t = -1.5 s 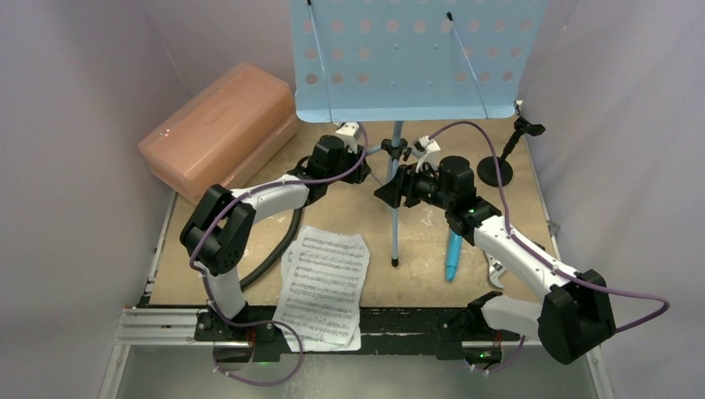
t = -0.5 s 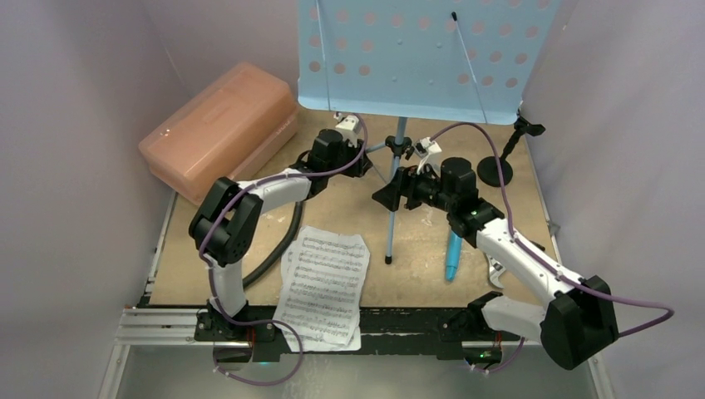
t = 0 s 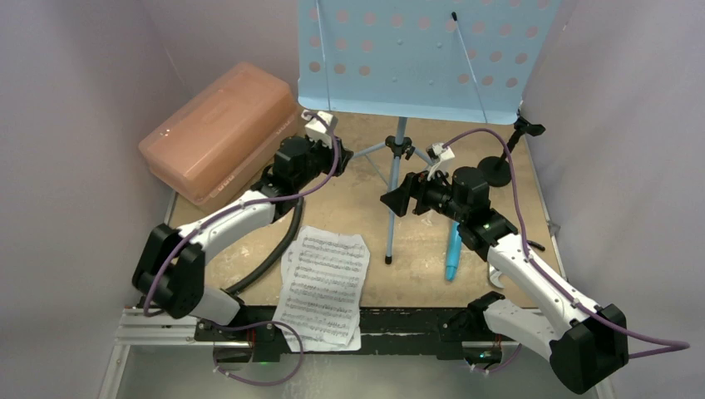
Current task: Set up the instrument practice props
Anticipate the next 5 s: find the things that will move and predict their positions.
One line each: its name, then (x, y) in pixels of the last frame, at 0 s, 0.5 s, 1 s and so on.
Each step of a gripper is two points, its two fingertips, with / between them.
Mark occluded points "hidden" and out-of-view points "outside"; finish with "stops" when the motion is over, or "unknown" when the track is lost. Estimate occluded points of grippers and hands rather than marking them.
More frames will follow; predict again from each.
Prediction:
sheet music page: (324, 287) (324, 287) (324, 287) (324, 287) (324, 287) (327, 287) (332, 288) (336, 289) (336, 289) (341, 288) (344, 288)
sheet music page: (323, 293) (323, 293) (323, 293) (323, 293) (323, 293) (326, 294) (331, 295) (335, 296) stops
left gripper: (354, 155)/(340, 145) (331, 174)/(318, 168) (309, 193)/(296, 191) (309, 237)/(295, 211) (305, 261)/(292, 236) (308, 265)/(294, 242) (316, 257)/(301, 238) (324, 248)/(308, 231) (339, 234)/(325, 226) (354, 229)/(341, 226) (356, 233)/(349, 230)

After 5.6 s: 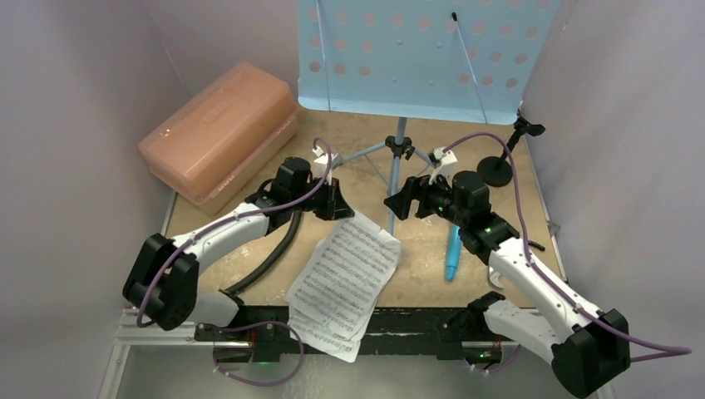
sheet music page: (346, 276) (348, 251) (349, 228) (351, 210) (355, 214) (359, 212) (366, 218) (374, 214) (385, 214) stops
left gripper: (355, 215)/(352, 214) (346, 197)/(344, 195) (344, 187)/(342, 184) (342, 181)/(341, 178) (341, 185)/(340, 182) (339, 184)/(338, 181) (339, 184)/(338, 181) (345, 182)/(339, 176) (349, 192)/(336, 179) (347, 215)/(336, 199) (347, 239)/(338, 213)
right gripper: (383, 202)/(407, 182) (384, 202)/(411, 185) (388, 209)/(412, 190) (392, 220)/(415, 195) (390, 233)/(408, 204) (388, 228)/(414, 201) (389, 219)/(406, 190) (393, 201)/(401, 194) (396, 199)/(398, 197) stops

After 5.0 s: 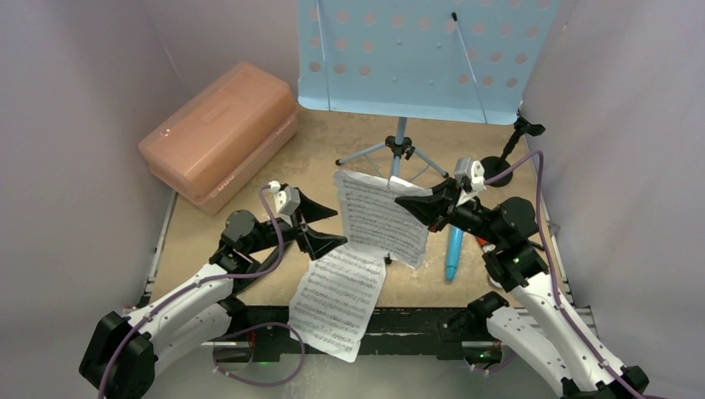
sheet music page: (382, 217) (381, 213) (378, 209) (373, 205) (369, 207) (367, 208) (366, 206) (364, 196) (361, 181) (359, 156) (357, 122)
left gripper: (347, 239)/(338, 213) (349, 235)/(339, 209) (349, 228)/(336, 204) (352, 224)/(339, 207) (354, 220)/(349, 217) (353, 219)/(351, 217) (352, 215)/(350, 213) (349, 204)/(347, 202) (346, 188)/(343, 186) (343, 164)/(341, 162) (340, 135)/(338, 132)
right gripper: (394, 199)/(397, 197) (393, 196)/(395, 194) (390, 192)/(392, 190) (385, 188)/(388, 186) (383, 187)/(386, 184) (381, 192)/(390, 179) (379, 199)/(402, 163) (383, 181)/(408, 142) (389, 149)/(411, 116) (400, 126)/(426, 98) (414, 104)/(449, 82)

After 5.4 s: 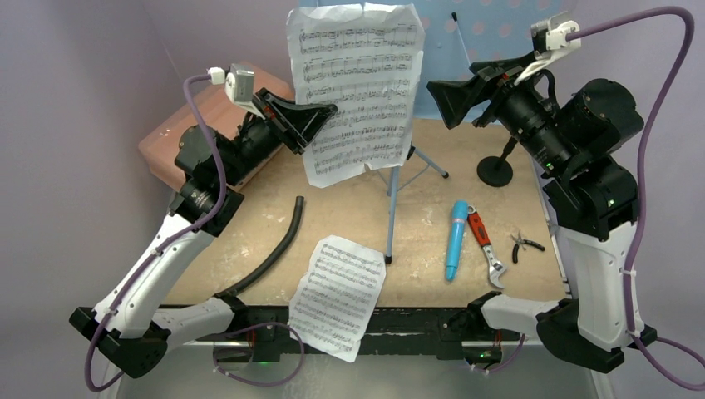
sheet music page: (356, 91) (369, 75) (368, 54) (370, 45) (374, 39) (376, 37) (384, 35) (395, 33) (412, 37) (432, 42) (454, 48)
left gripper: (337, 109)/(335, 106) (350, 88)/(348, 85) (349, 58)/(347, 54) (351, 45)/(349, 41) (354, 35)/(351, 32) (356, 33)/(354, 30) (362, 34)/(360, 31) (370, 26)/(368, 22) (387, 23)/(385, 20) (407, 27)/(405, 24) (429, 37)/(427, 34)
right gripper: (427, 85)/(469, 67) (445, 82)/(480, 71) (462, 65)/(493, 54) (462, 62)/(489, 51) (461, 58)/(486, 49) (458, 57)/(476, 52) (462, 60)/(470, 58) (463, 65)/(467, 63) (457, 67)/(462, 64) stops

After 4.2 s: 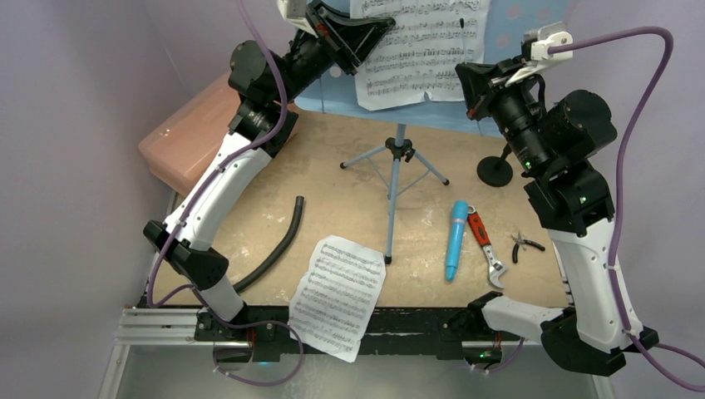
sheet music page: (420, 39) (442, 45) (457, 51) (458, 55) (456, 56) (461, 56) (473, 57) (481, 58) stops
left gripper: (395, 22)/(393, 19) (418, 32)/(415, 29) (432, 42)/(427, 39) (427, 47)/(417, 40) (418, 44)/(407, 36) (418, 40)/(416, 37) (430, 40)/(427, 37) (440, 41)/(436, 37) (439, 42)/(424, 32) (431, 51)/(413, 32) (415, 70)/(391, 40)
right gripper: (455, 67)/(459, 65) (454, 67)/(458, 65) (453, 67)/(457, 65) (452, 67)/(457, 65) (452, 67)/(456, 65) (452, 67)/(456, 65) (450, 68)/(454, 65) (448, 68)/(453, 66) (448, 69)/(456, 65) (445, 71)/(465, 63) (440, 75)/(473, 63)

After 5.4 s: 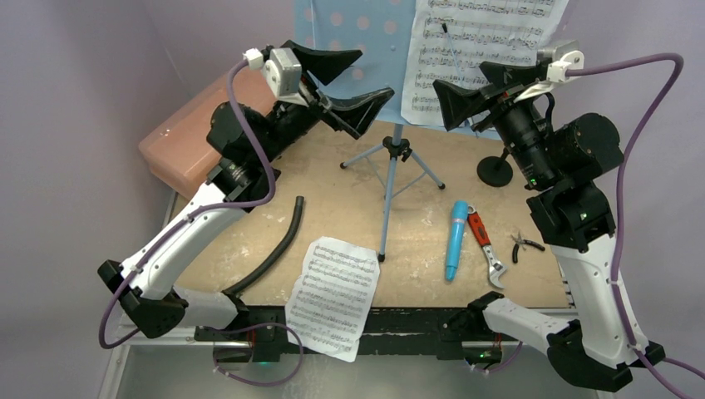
left gripper: (394, 91)/(362, 52) (369, 123)/(337, 85) (348, 155)/(315, 123) (338, 194)/(313, 166) (332, 230)/(316, 203) (325, 249)/(313, 220) (327, 264)/(319, 234) (336, 264)/(325, 243) (344, 264)/(331, 251) (341, 263)/(332, 257) (335, 263)/(331, 261)
right gripper: (433, 82)/(480, 64) (426, 93)/(471, 70) (419, 105)/(459, 77) (410, 131)/(442, 97) (401, 167)/(425, 129) (397, 208)/(417, 177) (398, 226)/(419, 201) (397, 225)/(418, 200) stops

